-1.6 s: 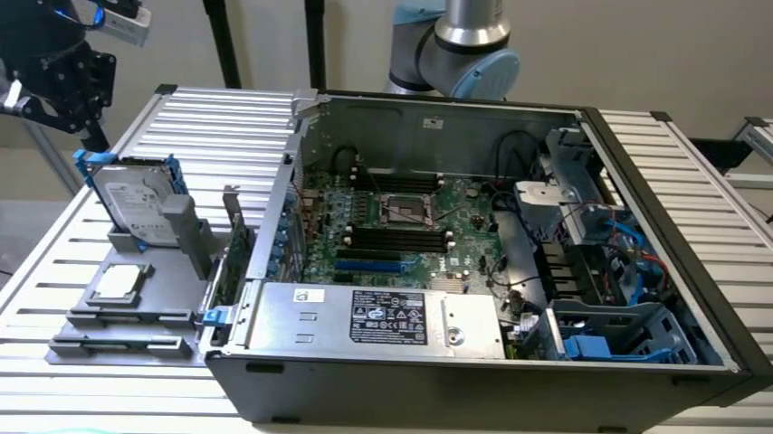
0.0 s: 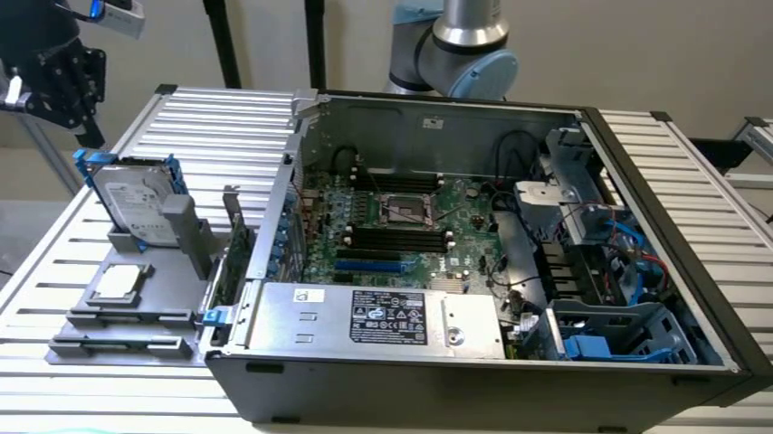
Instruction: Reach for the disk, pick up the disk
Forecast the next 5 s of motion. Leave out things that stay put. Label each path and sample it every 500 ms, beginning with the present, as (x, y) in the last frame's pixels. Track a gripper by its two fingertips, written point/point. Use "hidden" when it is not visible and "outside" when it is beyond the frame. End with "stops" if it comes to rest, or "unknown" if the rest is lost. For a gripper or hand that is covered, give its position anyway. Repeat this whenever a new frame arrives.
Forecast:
gripper: (94, 145)/(94, 146) (99, 141)/(89, 150) (103, 135)/(84, 154) (104, 133)/(83, 156) (105, 136)/(84, 158) (106, 140)/(86, 162) (108, 144)/(88, 167) (110, 148)/(90, 171) (113, 152)/(94, 175) (117, 158)/(98, 181) (119, 163)/(101, 186)

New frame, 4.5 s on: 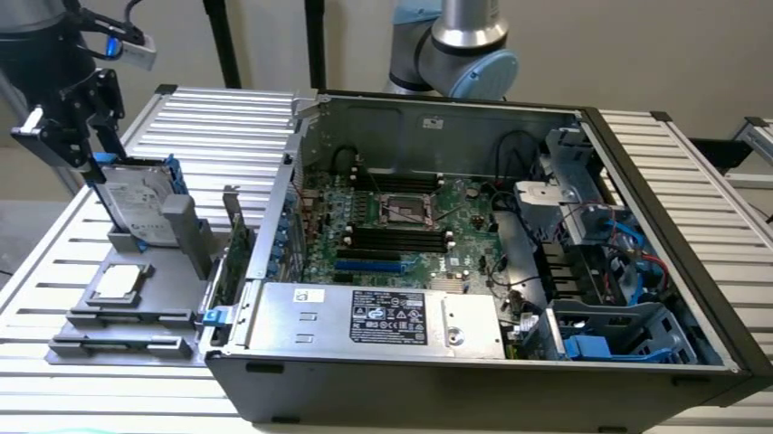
gripper: (117, 158)/(98, 181) (119, 163)/(101, 186) (121, 165)/(103, 188) (122, 166)/(104, 189) (122, 167)/(105, 190) (122, 168)/(106, 191) (121, 172)/(108, 189) stops

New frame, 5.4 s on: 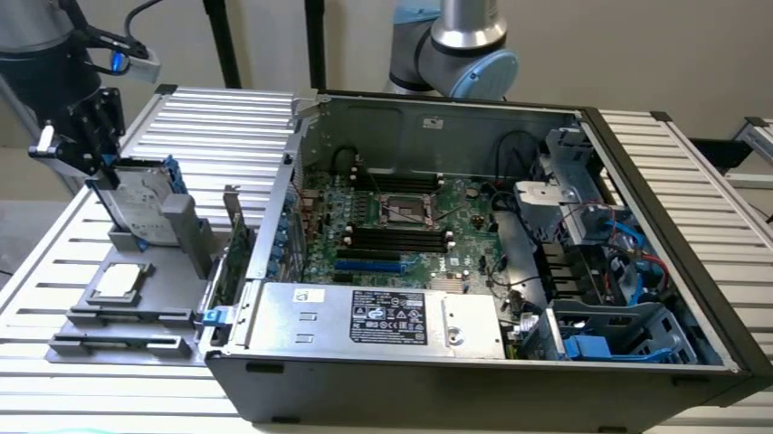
hard disk in blue caddy: (140, 203) (139, 201) (139, 198) (138, 192) (135, 182) (131, 168) (128, 154) (129, 140) (133, 124) (140, 107) (155, 93)
gripper: (118, 176)/(110, 188) (117, 174)/(108, 186) (116, 171)/(107, 183) (112, 164)/(104, 176) (108, 154)/(99, 166) (102, 139)/(93, 151) (97, 123)/(87, 135) (96, 106)/(85, 118) (102, 88)/(91, 100) (109, 69)/(98, 80) (119, 49)/(109, 60)

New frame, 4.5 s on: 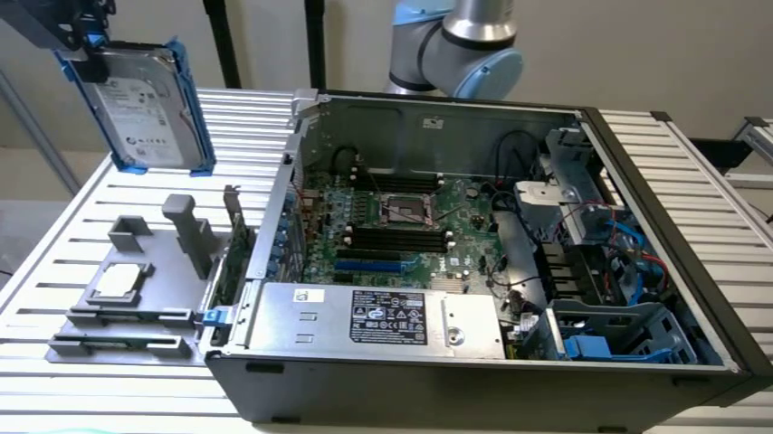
hard disk in blue caddy: (140, 107) (155, 93) (169, 78) (186, 69) (205, 63) (227, 66) (250, 70) (272, 74) (298, 79) (324, 84) (352, 89)
gripper: (109, 69)/(98, 80) (119, 49)/(109, 60) (135, 32)/(125, 43) (152, 21)/(142, 32) (173, 16)/(163, 27) (195, 14)/(186, 25) (218, 18)/(211, 29) (241, 24)/(235, 36) (266, 30)/(260, 42) (292, 35)/(288, 48) (319, 40)/(316, 54)

